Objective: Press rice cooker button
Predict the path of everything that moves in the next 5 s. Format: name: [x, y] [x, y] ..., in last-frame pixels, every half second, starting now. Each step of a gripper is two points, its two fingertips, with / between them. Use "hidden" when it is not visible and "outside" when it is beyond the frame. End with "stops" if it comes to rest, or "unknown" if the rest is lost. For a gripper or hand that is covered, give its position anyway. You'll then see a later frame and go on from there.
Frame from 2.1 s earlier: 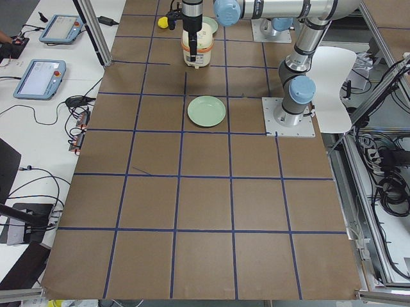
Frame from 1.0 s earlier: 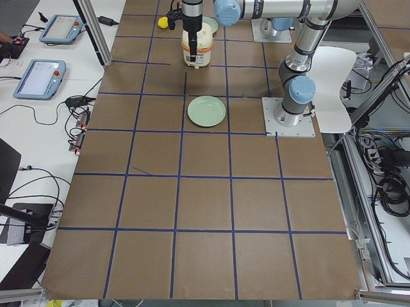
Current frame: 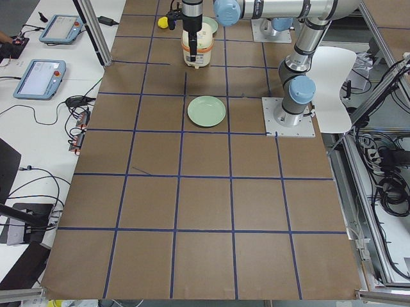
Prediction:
robot's right gripper: outside outside outside outside outside outside outside outside [198, 3]/[198, 2] [197, 15]/[197, 15] [196, 22]/[196, 22]

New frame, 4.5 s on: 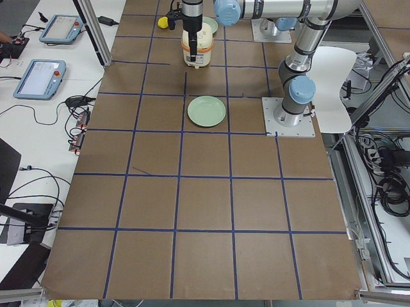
robot's right gripper: [197, 15]/[197, 15] [196, 22]/[196, 22] [196, 23]/[196, 23] [197, 24]/[197, 24] [197, 24]/[197, 24] [196, 25]/[196, 25] [196, 23]/[196, 22] [194, 5]/[195, 3] outside stops

